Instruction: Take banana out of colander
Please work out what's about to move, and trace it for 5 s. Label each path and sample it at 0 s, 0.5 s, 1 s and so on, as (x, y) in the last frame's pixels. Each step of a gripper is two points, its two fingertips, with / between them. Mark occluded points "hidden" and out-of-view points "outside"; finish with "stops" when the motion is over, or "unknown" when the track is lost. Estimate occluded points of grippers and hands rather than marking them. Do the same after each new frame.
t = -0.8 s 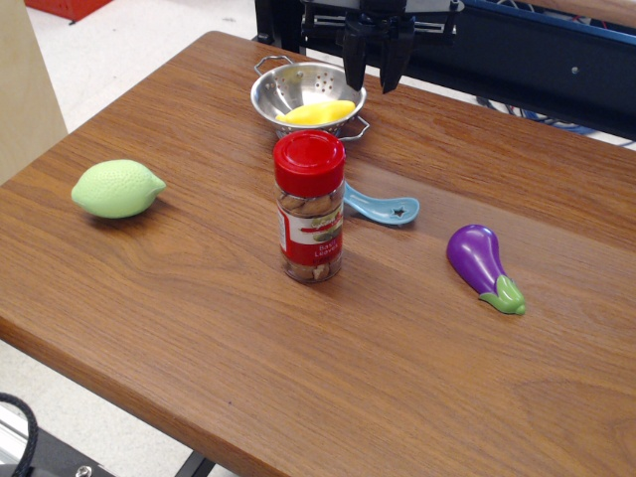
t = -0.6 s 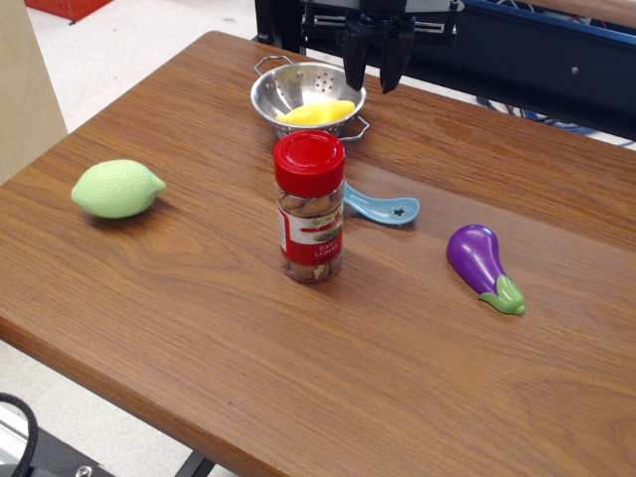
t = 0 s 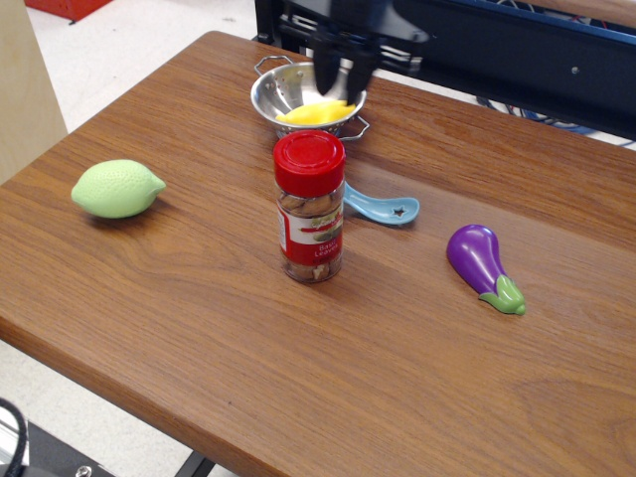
yellow toy banana: (317, 113) (317, 113) (317, 113) (317, 113) (317, 113) (320, 111) (324, 88) (314, 53) (259, 46) (192, 97) (190, 173)
black robot gripper: (324, 92)/(353, 102) (287, 71)/(311, 81) (270, 60)/(289, 69) (278, 63)/(311, 81) (281, 87)/(320, 112) (288, 102)/(330, 122) (305, 84)/(335, 97) (303, 52)/(324, 64) (249, 46)/(270, 59) (182, 92)/(202, 107) (184, 166)/(200, 184)

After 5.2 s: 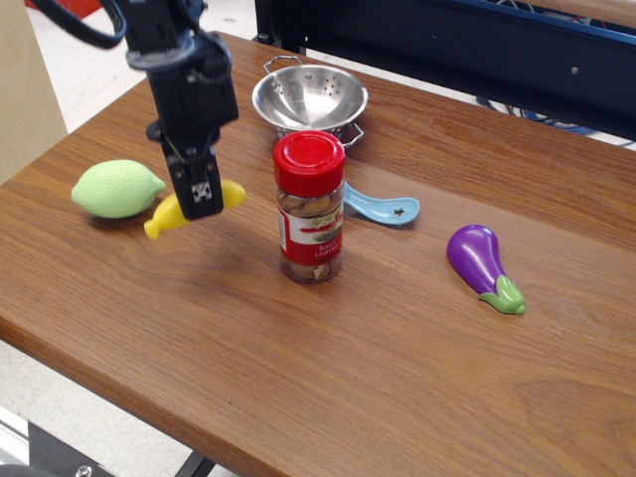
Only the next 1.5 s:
yellow toy banana: (194, 206) (195, 246) (211, 261) (211, 261)
black robot gripper: (188, 198)/(203, 217) (186, 233)/(201, 252) (188, 218)/(205, 235) (179, 119)/(208, 145)

